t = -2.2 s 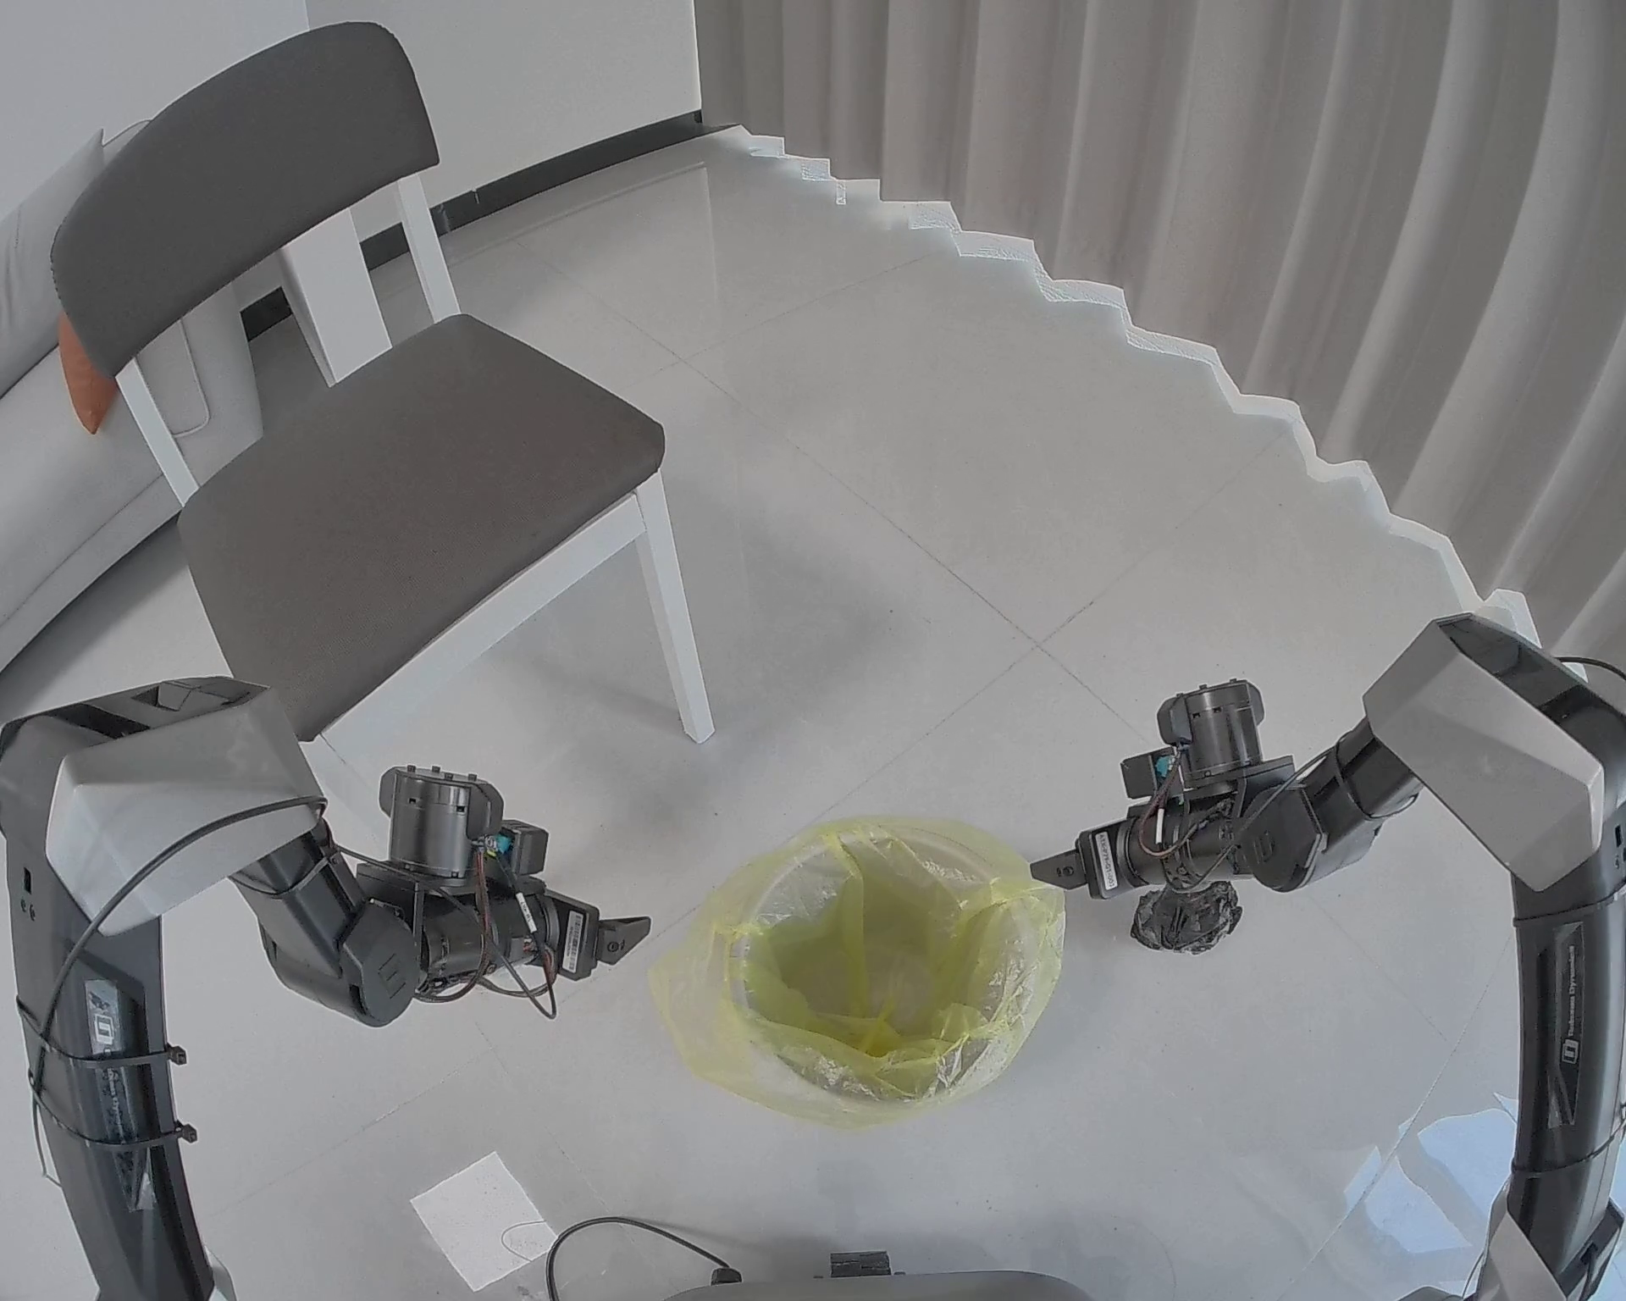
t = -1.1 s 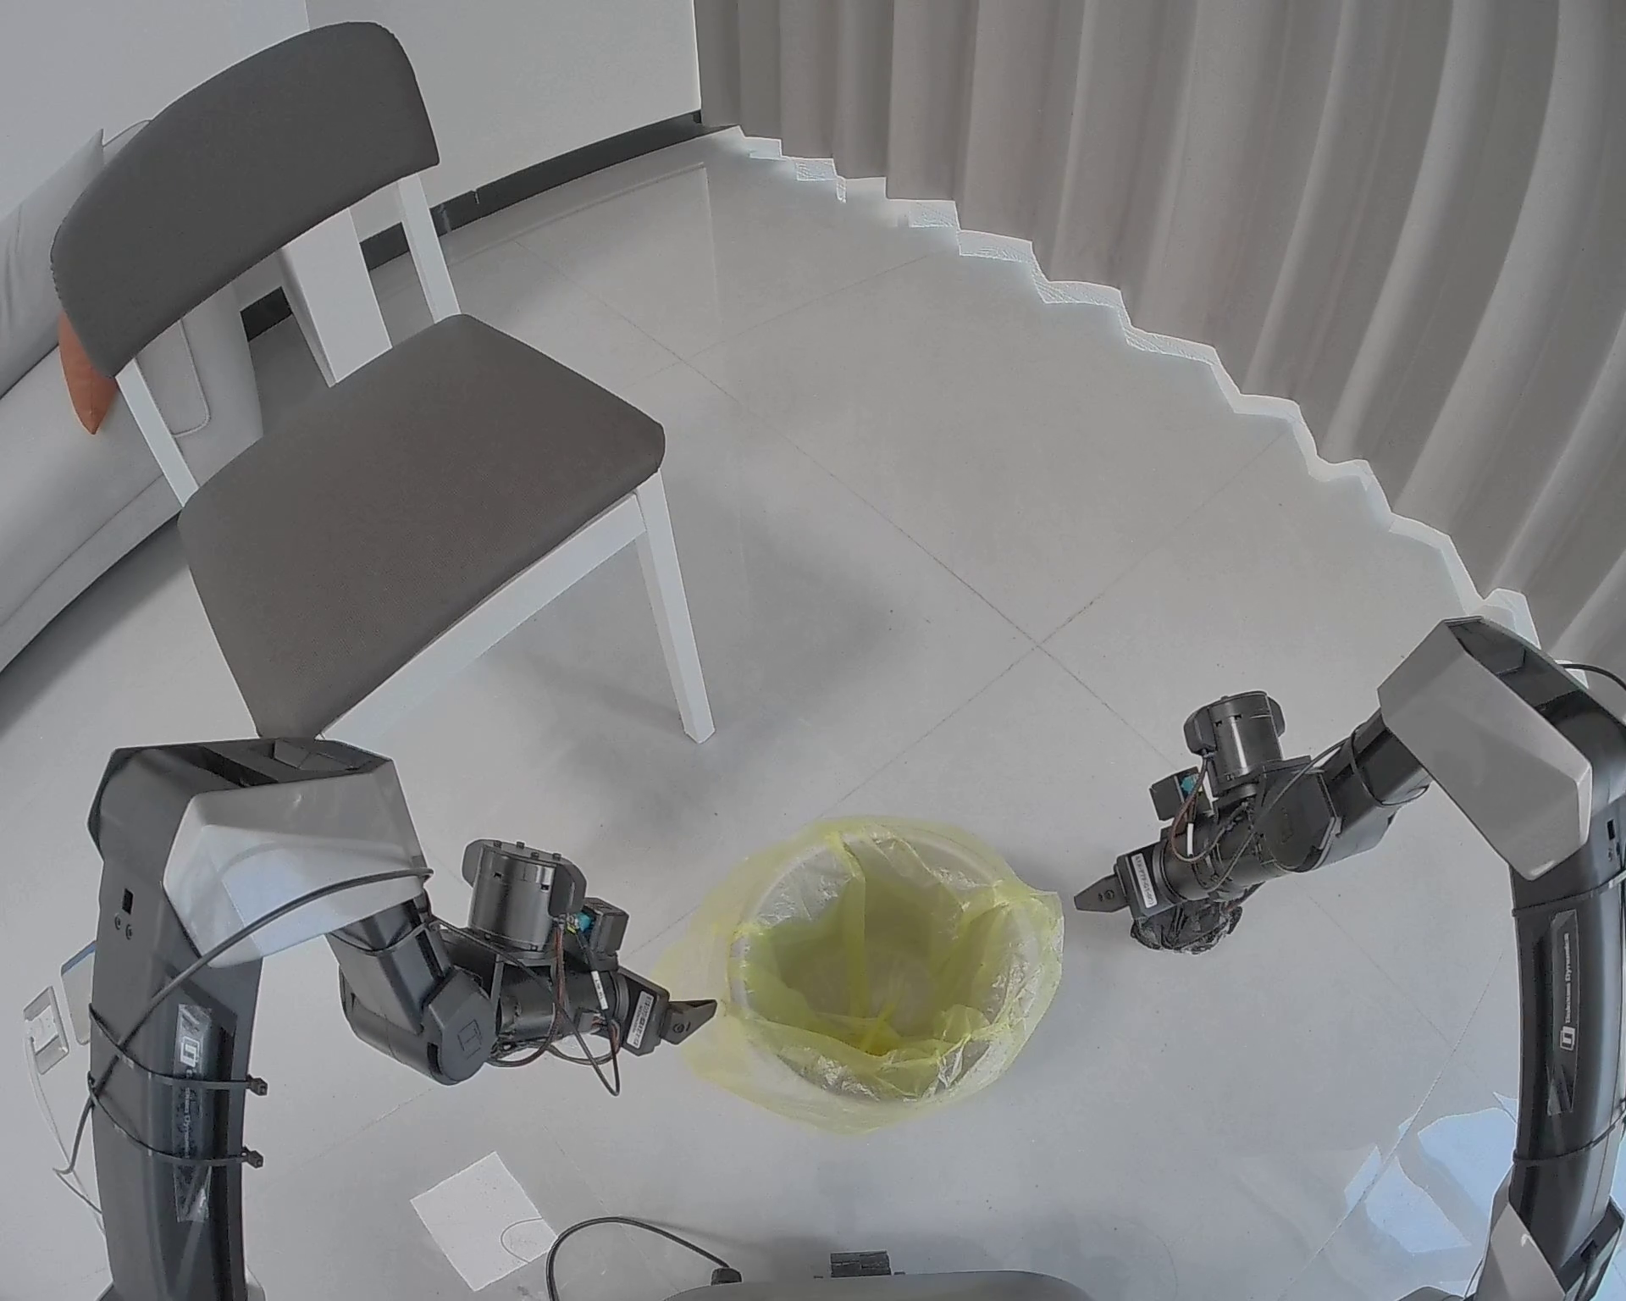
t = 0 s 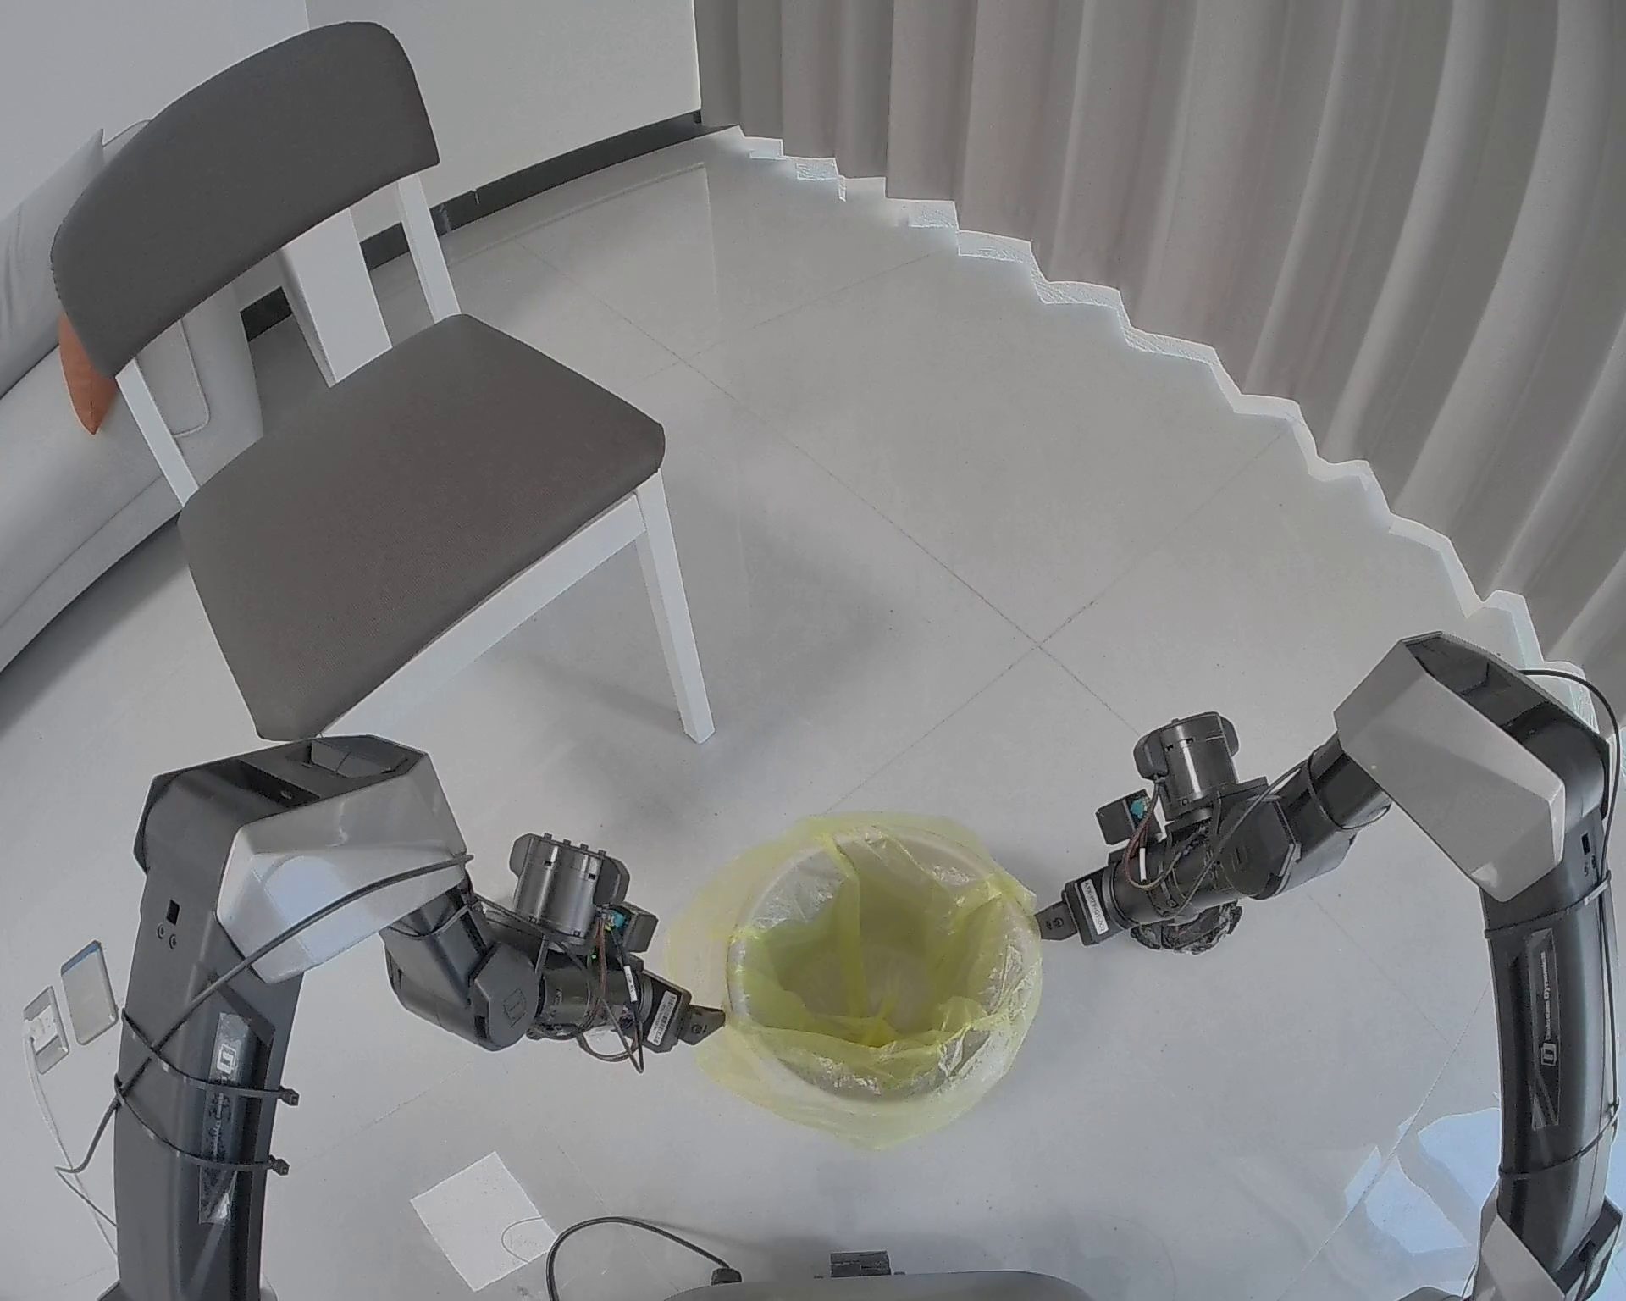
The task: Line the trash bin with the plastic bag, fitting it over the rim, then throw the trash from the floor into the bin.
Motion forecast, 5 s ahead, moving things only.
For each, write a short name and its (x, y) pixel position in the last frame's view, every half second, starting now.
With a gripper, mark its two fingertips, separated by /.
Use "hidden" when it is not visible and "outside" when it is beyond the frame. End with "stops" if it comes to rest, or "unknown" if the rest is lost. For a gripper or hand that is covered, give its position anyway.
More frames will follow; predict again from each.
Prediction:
crumpled black trash: (1184, 912) (1184, 912) (1184, 912) (1184, 912) (1184, 912) (1184, 912) (1172, 922) (1136, 857) (1007, 891) (943, 999) (934, 1020)
robot's left gripper: (630, 972)/(721, 1021) (647, 967)/(733, 1023) (628, 935)/(716, 988) (579, 904)/(671, 955) (557, 851)/(656, 896) (546, 838)/(647, 882) (545, 833)/(647, 877) (537, 825)/(640, 866) (518, 814)/(624, 853) stops
robot's right gripper: (1024, 925)/(1107, 890) (1016, 946)/(1096, 914) (1055, 935)/(1132, 904) (1121, 873)/(1198, 844) (1163, 889)/(1236, 850) (1155, 907)/(1222, 871) (1195, 895)/(1199, 892) (1192, 803)/(1196, 800) (1017, 797)/(1022, 791) (970, 962)/(974, 955) (966, 1075)/(970, 1067)

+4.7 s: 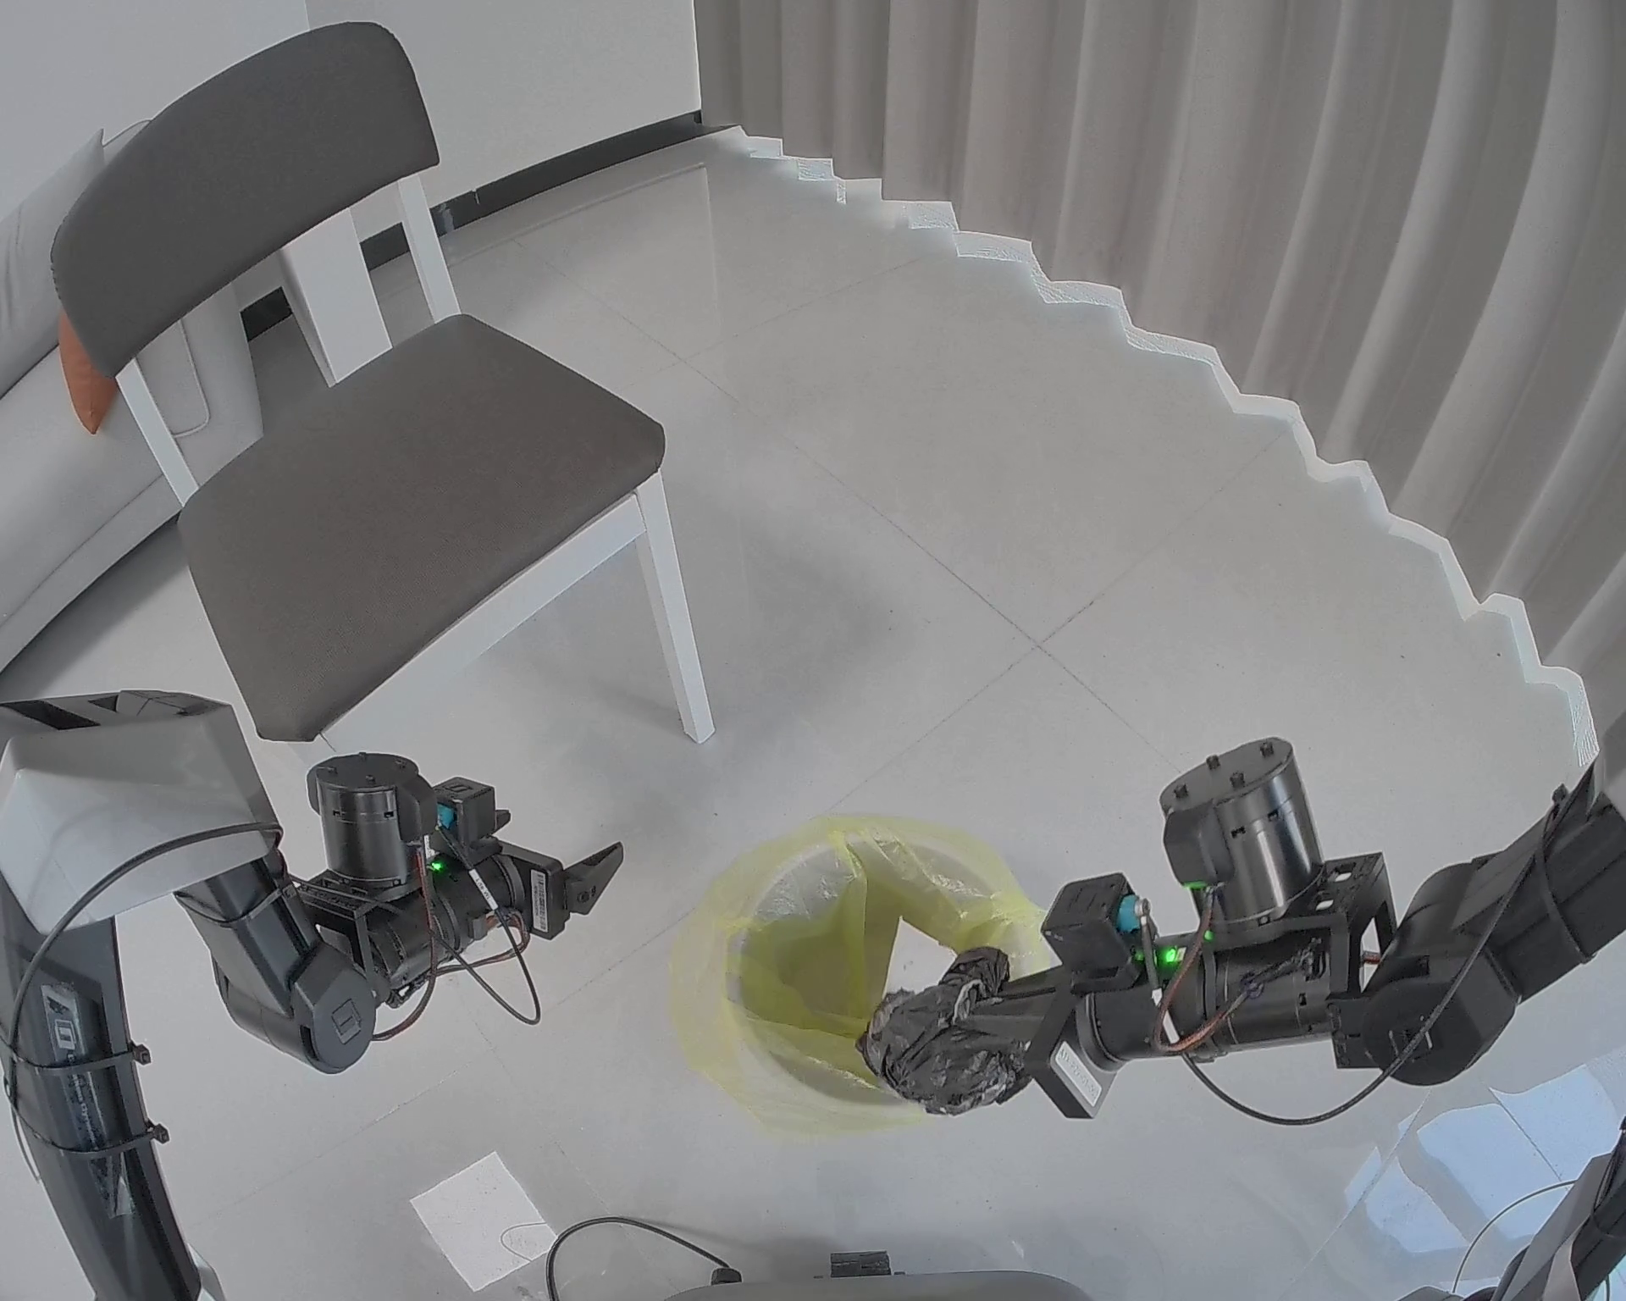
crumpled black trash: (948, 1034) (925, 1011) (902, 988) (889, 1037) (889, 1008) stops
robot's left gripper: (511, 822)/(618, 857) (509, 825)/(615, 860) (498, 828)/(604, 862) (496, 841)/(600, 874) (492, 856)/(596, 890) (480, 883)/(585, 918) (478, 883)/(584, 917) (489, 886)/(595, 920) (532, 935)/(637, 974) (611, 980)/(707, 1023) (634, 939)/(731, 982)
robot's right gripper: (972, 1010)/(977, 1002) (960, 1050)/(965, 1043) (918, 969)/(923, 963) (909, 1036)/(913, 1030) (899, 989)/(903, 983) (894, 1002)/(898, 998) (863, 1049)/(927, 968) (862, 1043)/(929, 955) (916, 913)/(1012, 838) (1081, 776)/(1186, 718) (1128, 763)/(1233, 707)

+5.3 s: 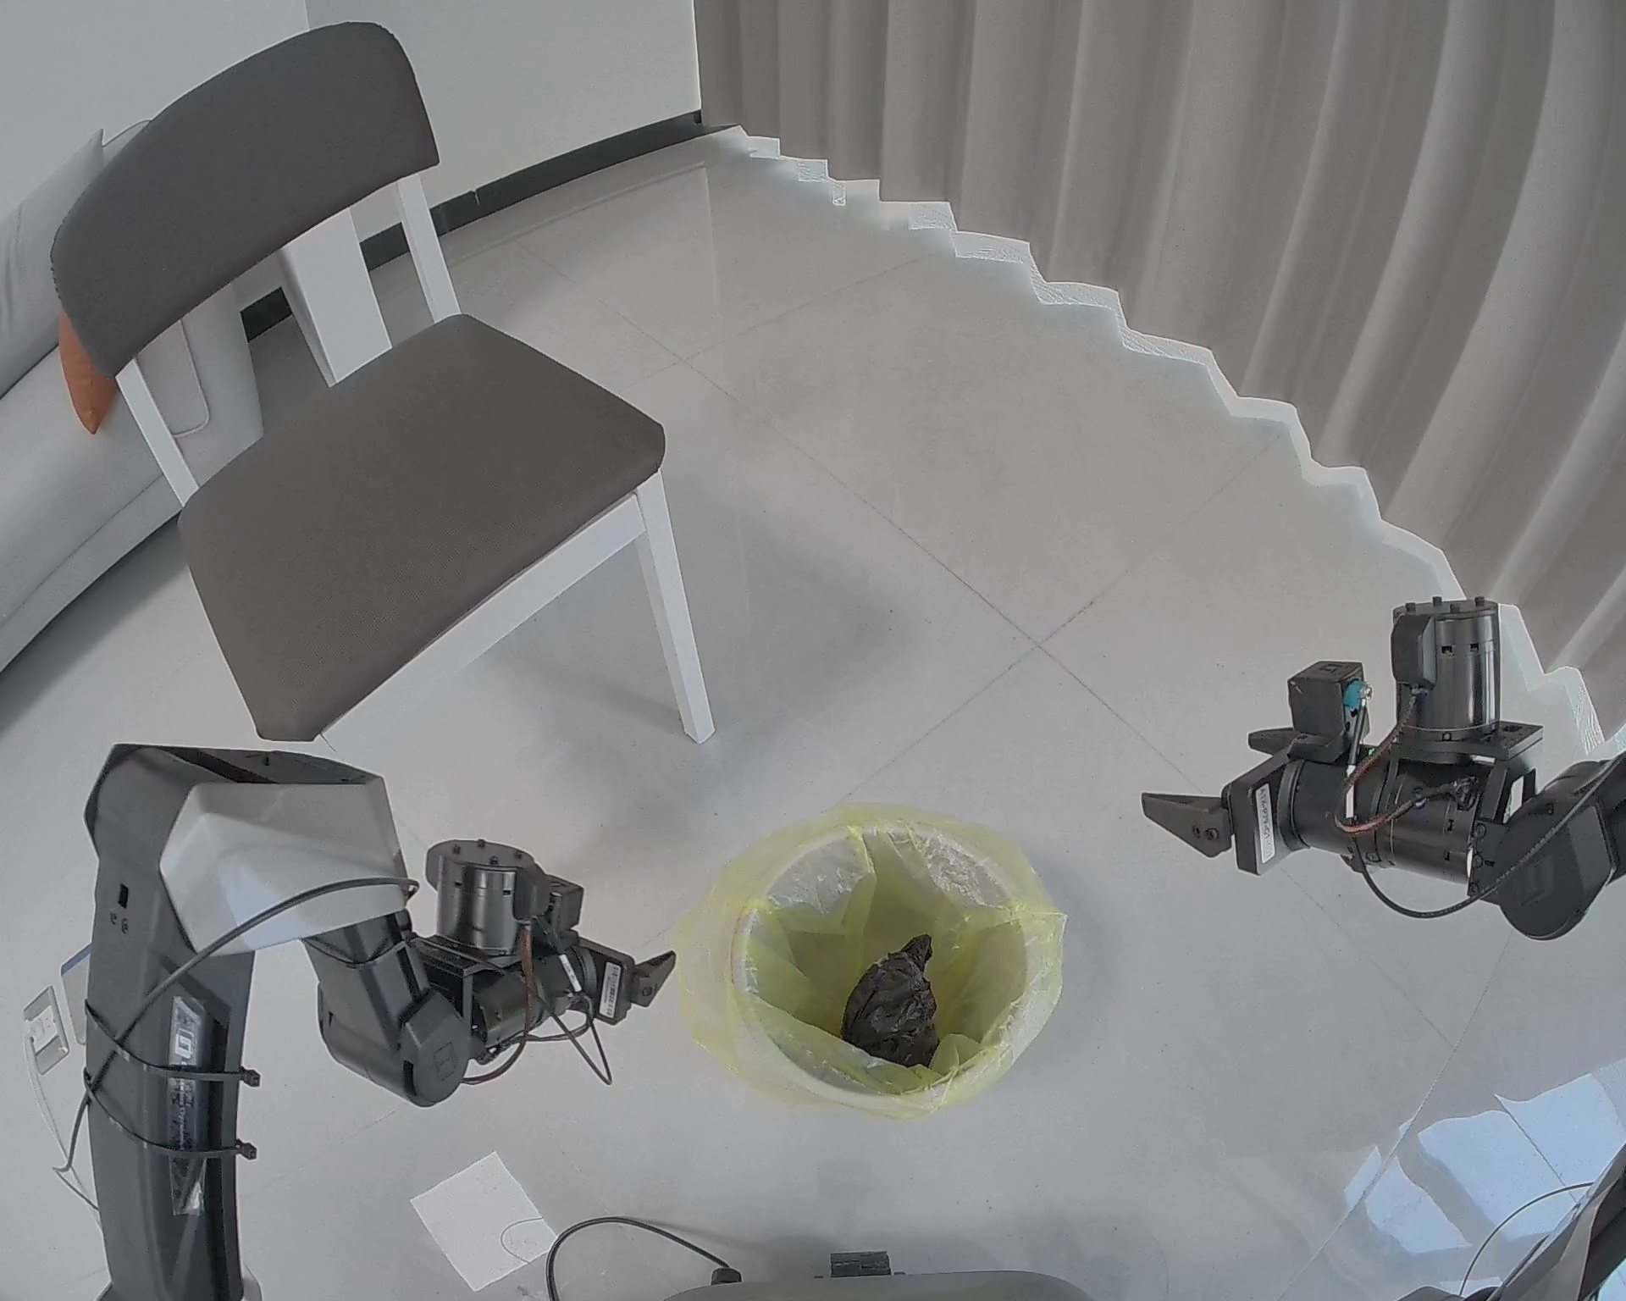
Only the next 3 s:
robot's left gripper: (570, 923)/(671, 964) (478, 814)/(592, 852) (291, 750)/(416, 784) (63, 882)/(163, 939) outside/(66, 1098) (21, 1048)/(133, 1104) (77, 1088)/(194, 1148)
robot's right gripper: (1148, 797)/(1250, 743) (1222, 814)/(1325, 753) (1420, 837)/(1513, 771) (1524, 1043)/(1597, 960) (1517, 1112)/(1605, 1024) (1531, 1097)/(1618, 1020) (1523, 1108)/(1607, 1027)

